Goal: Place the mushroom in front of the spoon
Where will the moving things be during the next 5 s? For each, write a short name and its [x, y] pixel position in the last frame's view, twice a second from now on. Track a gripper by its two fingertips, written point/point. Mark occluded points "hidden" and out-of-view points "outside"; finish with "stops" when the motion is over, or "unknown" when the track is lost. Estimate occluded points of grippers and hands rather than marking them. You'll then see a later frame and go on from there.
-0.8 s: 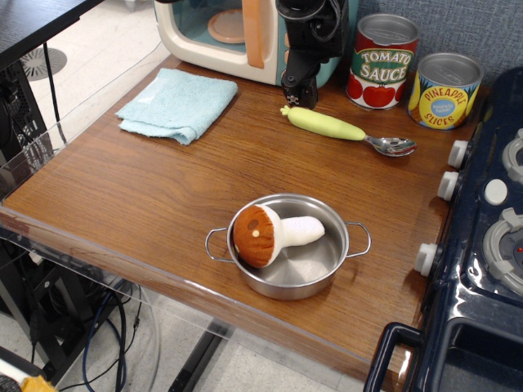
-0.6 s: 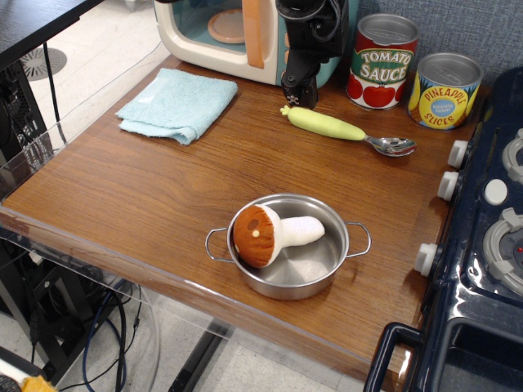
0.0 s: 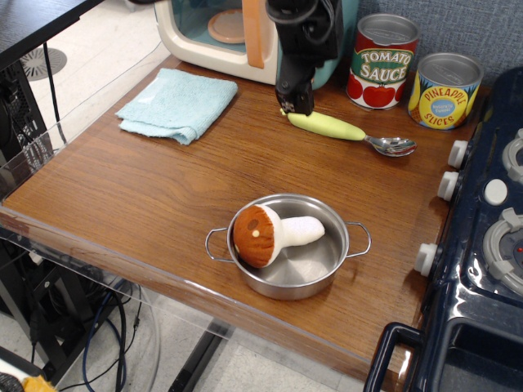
plush mushroom: [275, 235] [275, 235] [275, 235] [275, 235] [278, 237] [279, 231] [294, 191] [334, 122] [352, 136] [359, 159] [357, 161]
black robot gripper: [291, 114]/[303, 107] [274, 128]/[288, 119] [259, 182]/[275, 164] [245, 237]/[262, 208] [249, 257]/[262, 227] [250, 255]/[262, 225] [258, 214]/[273, 187] [289, 142]/[306, 119] [314, 150]/[329, 130] [325, 167]/[339, 148] [326, 169]/[341, 147]

